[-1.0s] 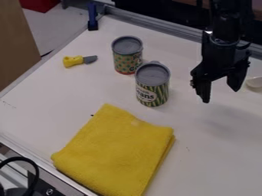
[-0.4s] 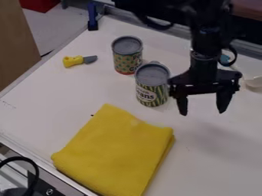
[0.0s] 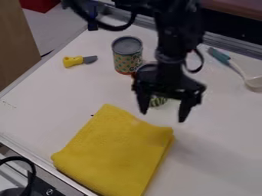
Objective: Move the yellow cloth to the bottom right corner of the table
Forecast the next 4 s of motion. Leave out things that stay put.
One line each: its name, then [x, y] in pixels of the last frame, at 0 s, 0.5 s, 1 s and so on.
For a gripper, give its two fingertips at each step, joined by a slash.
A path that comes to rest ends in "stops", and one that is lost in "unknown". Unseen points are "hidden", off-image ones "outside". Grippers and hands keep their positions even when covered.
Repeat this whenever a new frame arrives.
yellow cloth: [116, 151] [116, 151] [116, 151] [120, 153] [134, 157] [154, 160] [174, 164] [189, 167] [189, 166]
black robot gripper: [144, 113]/[181, 122] [111, 121]/[136, 131] [111, 143]/[119, 148] [123, 156]/[126, 158] [139, 163]/[143, 164] [158, 167]/[164, 169] [177, 171]/[184, 174] [190, 169]/[203, 173] [182, 143]/[214, 151]

